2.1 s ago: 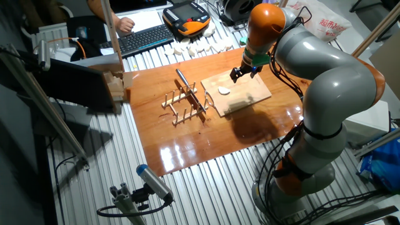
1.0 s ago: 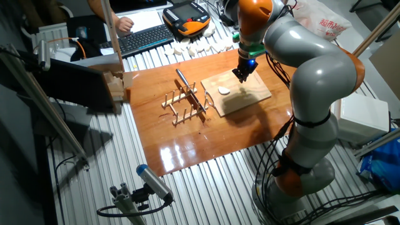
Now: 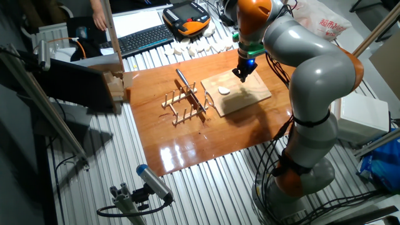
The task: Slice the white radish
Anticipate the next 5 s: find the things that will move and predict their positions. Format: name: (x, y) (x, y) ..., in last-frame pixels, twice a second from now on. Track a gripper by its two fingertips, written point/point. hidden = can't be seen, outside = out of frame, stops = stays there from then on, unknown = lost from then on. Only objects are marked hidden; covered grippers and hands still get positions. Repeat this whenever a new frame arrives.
gripper: (242, 81)/(242, 81) (242, 81)/(242, 81) (242, 81)/(242, 81) (242, 81)/(242, 81) (241, 81)/(241, 81) (241, 81)/(241, 81) (241, 81)/(241, 81) (240, 80)/(240, 80) (230, 83)/(231, 82) (220, 86)/(221, 85) (210, 91)/(212, 91)

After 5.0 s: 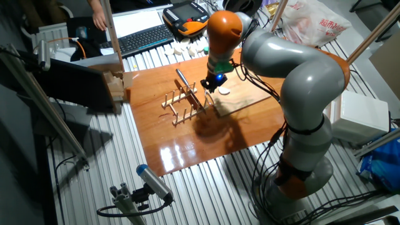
gripper: (209, 92)/(211, 92) (208, 92)/(209, 91) (208, 91)/(208, 91) (208, 92)/(208, 92) (199, 89)/(204, 87) (189, 91)/(194, 89) (189, 91)/(194, 89) (190, 93)/(194, 91) (190, 95)/(195, 92) (192, 94)/(193, 94) (192, 90)/(192, 90)

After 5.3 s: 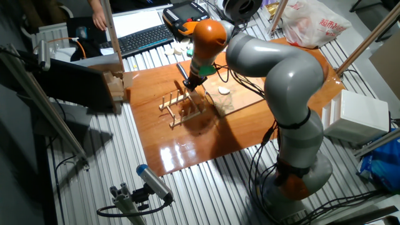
steel cleaver: (191, 89) (194, 87) (203, 86) (207, 85) (205, 84) (204, 84) (204, 84) (205, 84) (208, 83) (215, 81) (215, 80)
gripper: (191, 89)/(191, 89) (193, 84)/(194, 84) (201, 82)/(201, 82) (206, 83)/(206, 83) (202, 83)/(203, 83) (202, 83)/(203, 83) (202, 83)/(203, 83) (202, 83)/(203, 83) (206, 82)/(206, 82) (213, 79)/(214, 79) (214, 78)/(214, 78)

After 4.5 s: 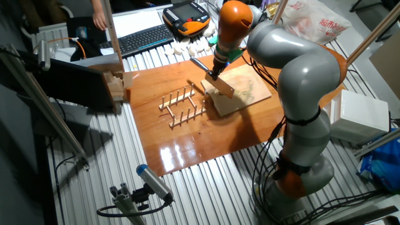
steel cleaver: (215, 81) (215, 80) (215, 81) (216, 80) (222, 77) stops
gripper: (213, 79)/(214, 79) (214, 78)/(214, 78) (214, 79)/(214, 78) (215, 78)/(215, 78) (220, 75)/(221, 75) stops

